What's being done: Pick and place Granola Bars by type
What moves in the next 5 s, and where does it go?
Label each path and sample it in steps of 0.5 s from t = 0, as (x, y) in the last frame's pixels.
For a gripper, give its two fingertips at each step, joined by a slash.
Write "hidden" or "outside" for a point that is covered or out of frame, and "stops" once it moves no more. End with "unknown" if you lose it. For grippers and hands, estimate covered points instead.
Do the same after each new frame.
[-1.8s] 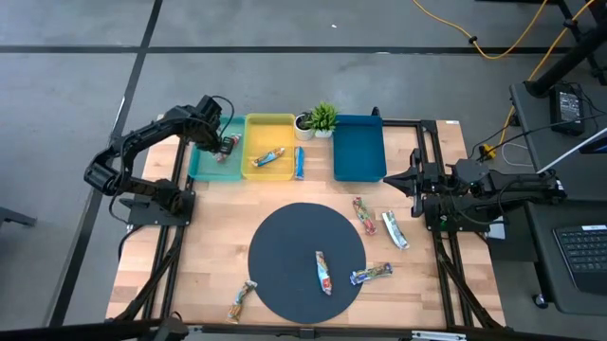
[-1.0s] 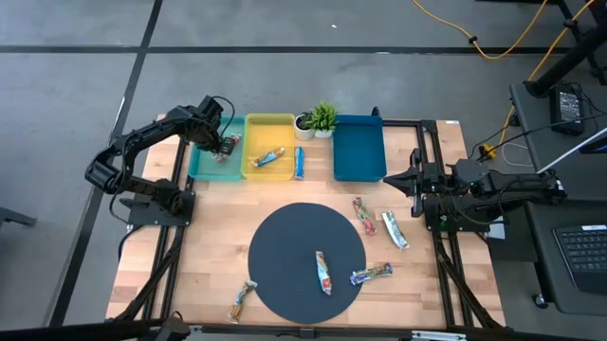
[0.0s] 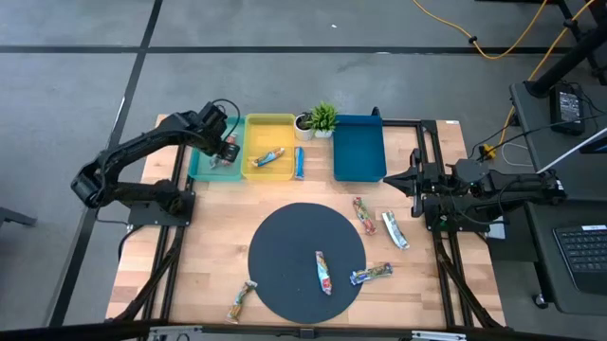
orange and green granola bar: (241, 301) (241, 301) (241, 301) (241, 301) (241, 301) (241, 301) (241, 301) (241, 301) (241, 300) (242, 289) (250, 260)
robot's left gripper: (224, 153)/(229, 155) (238, 178)/(242, 181) (241, 230)/(244, 232) (249, 277)/(250, 280) (233, 302)/(234, 306) (230, 301)/(235, 315) (232, 298)/(242, 312) (232, 298)/(243, 309) (235, 301)/(239, 306) (242, 301)/(242, 301) (250, 266)/(250, 266)

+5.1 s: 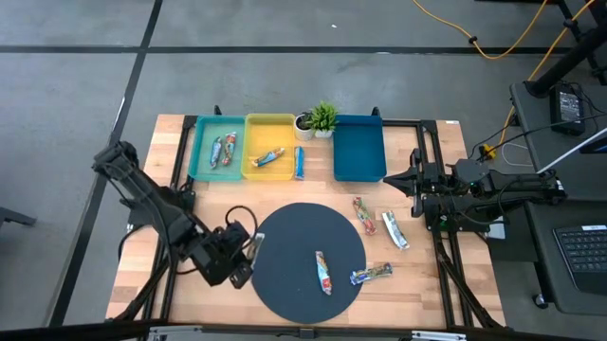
orange and green granola bar: (251, 254) (267, 224) (265, 172) (266, 147) (267, 139) (269, 134) (269, 138) (268, 141) (268, 141) hidden hidden
robot's left gripper: (251, 261)/(251, 262) (266, 226)/(266, 226) (266, 165)/(266, 165) (267, 142)/(267, 143) (265, 124)/(266, 124) (269, 137)/(269, 137) (269, 141)/(270, 141) (269, 142)/(271, 145) (276, 142)/(278, 145) (290, 162)/(290, 165) (301, 177)/(301, 181)

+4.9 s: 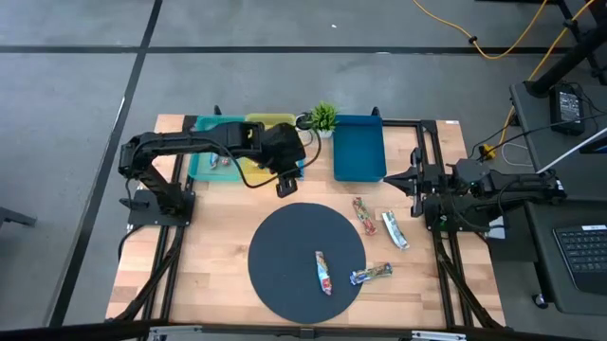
white and blue granola bar: (395, 230) (395, 230) (395, 230) (395, 230) (395, 230) (395, 230) (395, 230) (392, 230) (380, 228) (370, 200) (358, 179)
robot's left gripper: (300, 173)/(301, 176) (301, 185)/(302, 189) (296, 179)/(297, 182) (294, 173)/(295, 176) (294, 168)/(295, 172) (295, 170)/(295, 174) (295, 170)/(296, 174) (295, 170)/(296, 174) (295, 170)/(296, 174) (318, 174)/(318, 178) (338, 171)/(336, 179)
robot's right gripper: (384, 179)/(384, 179) (384, 178)/(384, 177) (382, 208)/(381, 200) (392, 217)/(398, 209) (398, 231)/(408, 225) (392, 235)/(408, 226) (390, 235)/(406, 227) (391, 235)/(398, 231) (380, 234)/(381, 233) (370, 196)/(370, 194) (358, 181)/(358, 179)

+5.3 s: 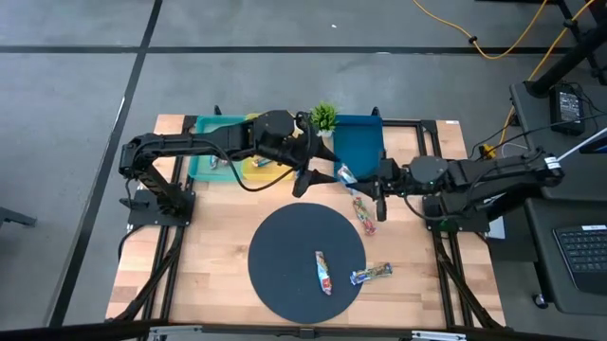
white and blue granola bar: (348, 179) (344, 177) (340, 175) (339, 172) (308, 167) (271, 155) (269, 155) (269, 162) (269, 170) stops
robot's left gripper: (340, 161)/(338, 180) (342, 161)/(339, 179) (341, 165)/(340, 169) (340, 163)/(340, 166) (314, 157)/(314, 159) (279, 139)/(280, 141) (274, 141)/(274, 142) (275, 153)/(275, 155) (269, 150)/(270, 159) (270, 144)/(272, 152) (274, 138)/(277, 145)
robot's right gripper: (347, 184)/(347, 182) (337, 182)/(337, 180) (337, 179)/(337, 177) (347, 183)/(347, 169) (363, 178)/(367, 161) (365, 179)/(369, 162) (365, 176)/(370, 159) (371, 176)/(378, 160) (375, 177)/(382, 162) (374, 205)/(381, 193) (366, 226)/(377, 217)

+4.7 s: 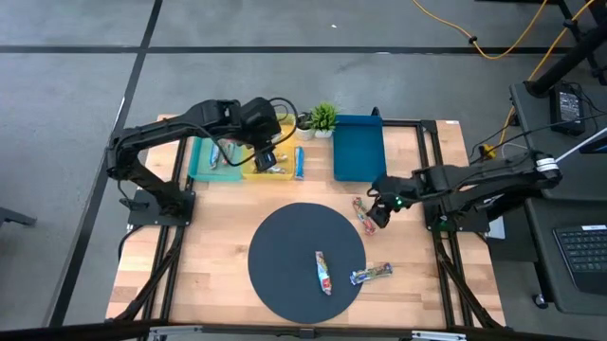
red and green granola bar: (364, 215) (364, 215) (364, 215) (365, 214) (365, 213) (354, 203) (348, 177) (346, 155) (345, 158) (346, 160) (345, 163)
robot's left gripper: (272, 140)/(275, 148) (274, 138)/(277, 145) (274, 138)/(277, 145) (274, 138)/(277, 145) (274, 138)/(277, 145) (274, 138)/(277, 145) (299, 142)/(301, 148) (316, 141)/(316, 155) (340, 144)/(340, 161) (340, 150)/(340, 155) (340, 153)/(340, 153)
robot's right gripper: (367, 215)/(375, 205) (364, 223)/(376, 216) (360, 225)/(374, 218) (363, 222)/(373, 217) (367, 223)/(370, 221) (364, 221)/(366, 220) (350, 171)/(352, 168) (345, 161)/(347, 158) (345, 162)/(346, 158) (345, 162)/(346, 158) (341, 177)/(342, 168)

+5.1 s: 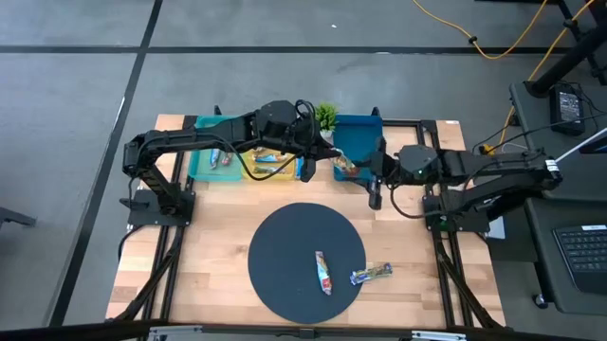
red and green granola bar: (345, 164) (318, 170) (228, 157) (213, 152) (214, 154) (216, 155) (221, 155) (223, 154) (223, 154) hidden hidden
robot's left gripper: (340, 153)/(340, 153) (319, 164)/(319, 164) (250, 162)/(250, 162) (217, 142)/(218, 142) (213, 145)/(213, 145) (212, 144)/(213, 144) (210, 142)/(215, 146) (205, 127)/(214, 134) (222, 138)/(229, 145) (254, 144)/(256, 154) (267, 180)/(265, 191)
robot's right gripper: (345, 177)/(346, 165) (368, 162)/(376, 144) stops

